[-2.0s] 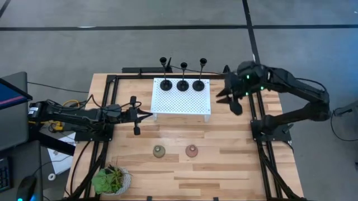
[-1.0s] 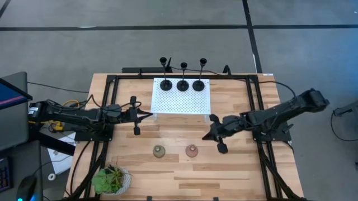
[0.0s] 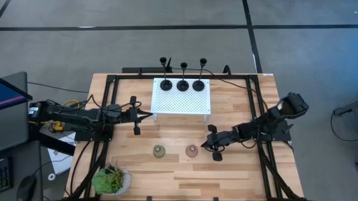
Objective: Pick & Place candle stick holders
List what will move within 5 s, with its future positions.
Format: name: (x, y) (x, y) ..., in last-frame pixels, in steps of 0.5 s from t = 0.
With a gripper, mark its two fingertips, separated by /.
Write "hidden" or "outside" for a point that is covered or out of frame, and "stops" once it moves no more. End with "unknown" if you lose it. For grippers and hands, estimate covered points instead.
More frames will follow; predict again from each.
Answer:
pink glass candle holder: (192, 151) (192, 151) (192, 151) (192, 151) (192, 151) (192, 151) (191, 148) (190, 142) (189, 129) (188, 109) (190, 101)
right gripper: (200, 146)/(201, 146) (198, 145)/(199, 146) (196, 142)/(198, 149) (194, 140)/(197, 151) (190, 142)/(192, 153) (188, 144)/(189, 154) (187, 141)/(188, 150) (186, 137)/(187, 144) (184, 124)/(184, 131) (185, 103)/(183, 110) (188, 94)/(185, 100)

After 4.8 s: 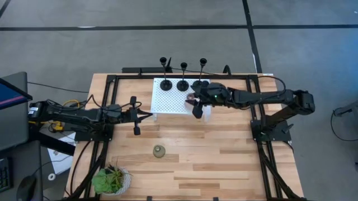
left gripper: (153, 114)/(153, 114) (153, 114)/(153, 114) (153, 114)/(153, 114) (153, 114)/(153, 114) (153, 114)/(153, 114) (153, 116)/(153, 116) (153, 119)/(153, 120) (146, 143)/(145, 143) (150, 148)/(150, 149) (152, 149)/(152, 149) (154, 146)/(152, 151)
right gripper: (187, 95)/(185, 100) (188, 93)/(186, 99) (189, 91)/(187, 97) (190, 89)/(186, 99) (204, 94)/(201, 103) (209, 113)/(207, 118) (213, 128)/(213, 130) (215, 132)/(215, 133) stops

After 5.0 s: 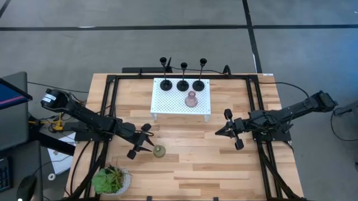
green glass candle holder: (159, 151) (159, 151) (159, 151) (159, 151) (160, 149) (166, 139) (170, 126) (172, 109) (175, 98) stops
left gripper: (154, 146)/(152, 151) (159, 146)/(156, 153) (163, 145)/(158, 154) (163, 146)/(159, 153) (163, 144)/(161, 151) (168, 134)/(167, 140) (172, 120)/(171, 126) (174, 102)/(175, 108) (177, 89)/(178, 95) stops

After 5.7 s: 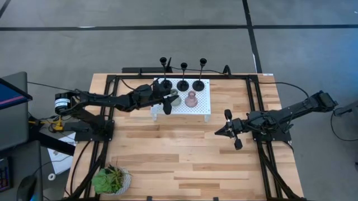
left gripper: (178, 90)/(179, 95) (176, 88)/(179, 95) (175, 85)/(179, 94) (164, 89)/(168, 97) (148, 97)/(149, 101) (135, 104)/(135, 106) (138, 107)/(138, 108) (141, 110)/(141, 111) stops
right gripper: (214, 133)/(214, 134) (214, 133)/(214, 134) (214, 133)/(214, 134) (214, 133)/(214, 134) (215, 134)/(215, 135) (215, 134)/(215, 135) (219, 132)/(219, 133) (222, 130)/(222, 131) (227, 126)/(227, 127) (232, 122)/(232, 124) (227, 126)/(227, 127)

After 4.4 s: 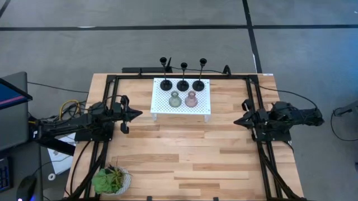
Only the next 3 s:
right gripper: (233, 122)/(233, 123) (228, 125)/(228, 127) (226, 127)/(226, 128) stops

